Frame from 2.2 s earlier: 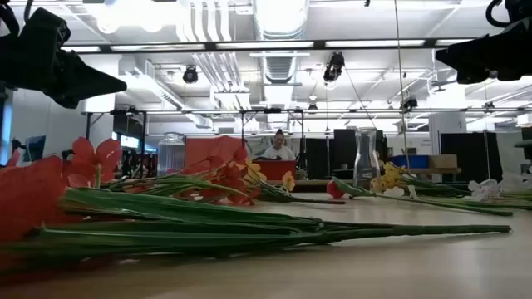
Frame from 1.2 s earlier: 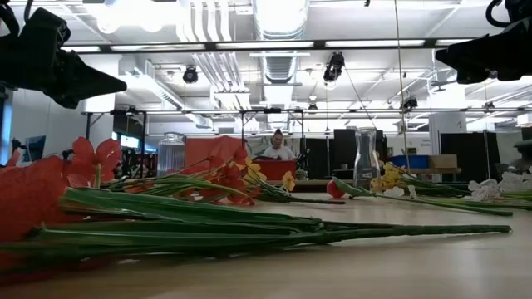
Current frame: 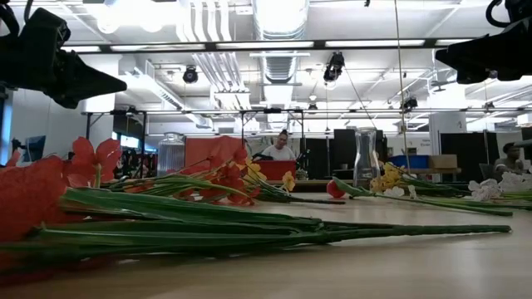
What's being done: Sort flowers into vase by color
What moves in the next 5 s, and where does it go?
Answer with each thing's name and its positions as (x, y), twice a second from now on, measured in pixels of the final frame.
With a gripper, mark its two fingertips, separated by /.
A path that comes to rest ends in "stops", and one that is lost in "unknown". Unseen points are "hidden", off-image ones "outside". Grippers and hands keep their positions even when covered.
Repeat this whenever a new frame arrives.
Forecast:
robot's left gripper: (126, 86)/(126, 86) (126, 86)/(126, 86) (127, 68)/(127, 68) (127, 45)/(127, 45) (150, 16)/(150, 16) (182, 17)/(182, 17) outside outside (175, 31)/(175, 31) (142, 25)/(142, 25) (152, 28)/(152, 28)
robot's right gripper: (447, 61)/(437, 64) (447, 61)/(437, 64) (447, 56)/(437, 60) (431, 63)/(430, 76) (459, 80)/(465, 89) (452, 73)/(459, 82) (453, 73)/(459, 82) (451, 73)/(457, 81) (496, 91)/(504, 101) outside outside

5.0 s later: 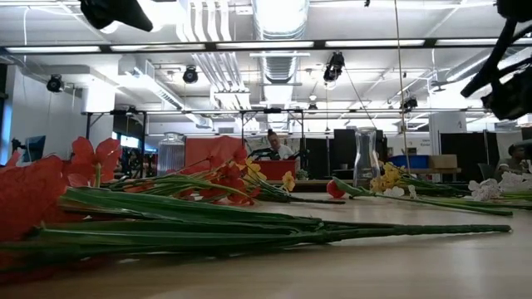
white flower bunch: (487, 194) (491, 190) (491, 182) (485, 166) hidden hidden (223, 12) (205, 24) (202, 35) (200, 43) (199, 49)
robot's left gripper: (152, 28)/(152, 28) (155, 34)/(155, 34) (159, 38)/(159, 38) (159, 37)/(159, 37) (165, 20)/(165, 20) (150, 19)/(150, 19) (115, 46)/(115, 46) (92, 38)/(92, 38) stops
robot's right gripper: outside outside outside outside (385, 17)/(385, 18) outside outside (206, 18)/(206, 18) (197, 43)/(197, 43) (198, 45)/(198, 45) (195, 57)/(195, 57)

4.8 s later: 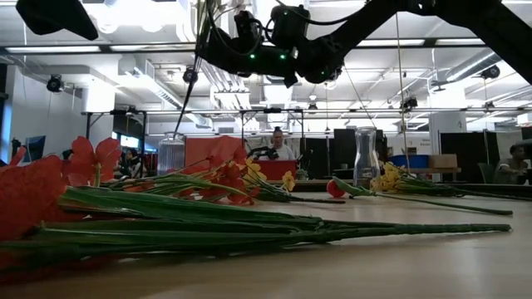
white flower bunch: (199, 48) (199, 50) (195, 61) (190, 77) stops
white flower bunch: hidden hidden hidden hidden hidden hidden hidden hidden hidden (54, 162) (108, 108)
robot's left gripper: (95, 36)/(95, 36) (95, 37)/(95, 37) (95, 37)/(95, 37) (98, 36)/(98, 36) (95, 40)/(95, 40) (31, 89)/(31, 89) outside outside outside outside outside
robot's right gripper: (196, 52)/(196, 52) (193, 59)/(197, 61) (189, 73)/(200, 79) (204, 86)/(217, 95) (238, 85)/(252, 95) (300, 79)/(313, 92) (327, 59)/(338, 76) (329, 50)/(337, 70) (330, 48)/(337, 68) (331, 48)/(336, 68) (333, 44)/(326, 68)

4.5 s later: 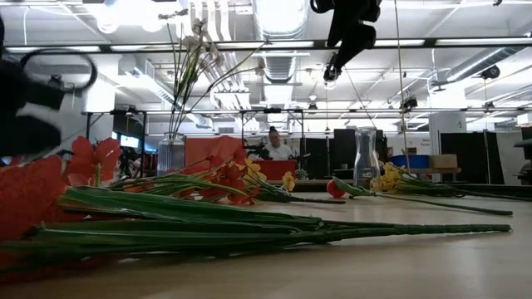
white flower bunch: (54, 162) (108, 108) (162, 55) (207, 13) (215, 17) (218, 14) (210, 19) (211, 23) (210, 28) (202, 31) (197, 36)
robot's left gripper: outside outside outside outside outside (201, 9)/outside (149, 46)/(150, 41) (143, 69)/(149, 64) (169, 79)/(170, 72) (159, 90)/(157, 85) (153, 107)/(155, 104)
robot's right gripper: (331, 48)/(336, 68) (333, 44)/(326, 68) outside/(261, 15) outside outside outside (209, 7)/(209, 7) (200, 32)/(200, 32) (202, 29)/(202, 29) (198, 23)/(198, 23) (188, 23)/(188, 23)

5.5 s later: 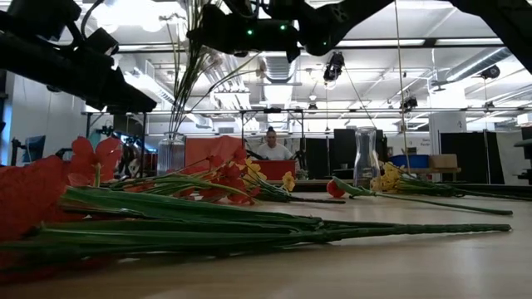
white flower bunch: (194, 43) (193, 50) (193, 50) (193, 50) (193, 50) (193, 50) (193, 50) (194, 51) (193, 53) (193, 54) (193, 58)
robot's left gripper: (152, 109)/(156, 106) (152, 109)/(155, 106) (147, 124)/(154, 123) (149, 132)/(161, 133) (155, 141)/(166, 142) (162, 146)/(174, 146) (166, 154)/(178, 154) (168, 158)/(178, 159) stops
robot's right gripper: (188, 35)/(188, 35) (188, 42)/(188, 43) (188, 42)/(188, 43) (188, 43)/(188, 43) (187, 44)/(188, 44) (187, 44)/(188, 44) (187, 44)/(188, 44) (187, 44)/(188, 44) (188, 41)/(188, 41) (187, 48)/(187, 48) (187, 50)/(187, 50)

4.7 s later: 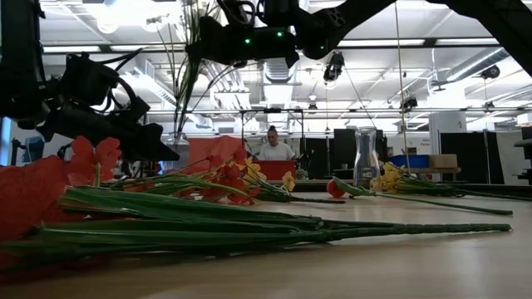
white flower bunch: (190, 81) (190, 81) (191, 81) (191, 80) (192, 80) (191, 80) (188, 81) (183, 91) stops
white flower bunch: (193, 55) (193, 60) (193, 65) (193, 69) (195, 66) (194, 68) (190, 73) (179, 86) stops
robot's right gripper: (187, 49)/(187, 49) (186, 52)/(187, 52) (183, 54)/(191, 57) (192, 59)/(200, 64) (192, 50)/(194, 51) (193, 49)/(193, 49) (185, 67)/(186, 67) (170, 83)/(173, 84) (170, 77)/(184, 81) (174, 65)/(190, 72) (187, 53)/(203, 61)

